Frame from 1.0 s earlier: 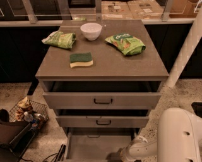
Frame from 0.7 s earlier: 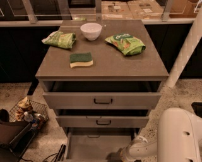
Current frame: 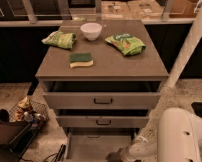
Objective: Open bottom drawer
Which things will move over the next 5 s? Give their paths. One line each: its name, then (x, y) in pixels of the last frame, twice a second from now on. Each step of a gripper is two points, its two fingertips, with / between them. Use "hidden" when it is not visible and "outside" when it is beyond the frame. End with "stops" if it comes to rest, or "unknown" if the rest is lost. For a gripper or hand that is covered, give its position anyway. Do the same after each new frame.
robot gripper: (122, 154)/(125, 159) (122, 154)/(125, 159) (121, 153)/(124, 158) (120, 152)/(123, 157) (120, 152)/(123, 157) (119, 144)/(121, 159) (119, 143)/(122, 160) (119, 147)/(122, 160) (120, 152)/(122, 159) (119, 153)/(122, 159) (119, 156)/(122, 161)

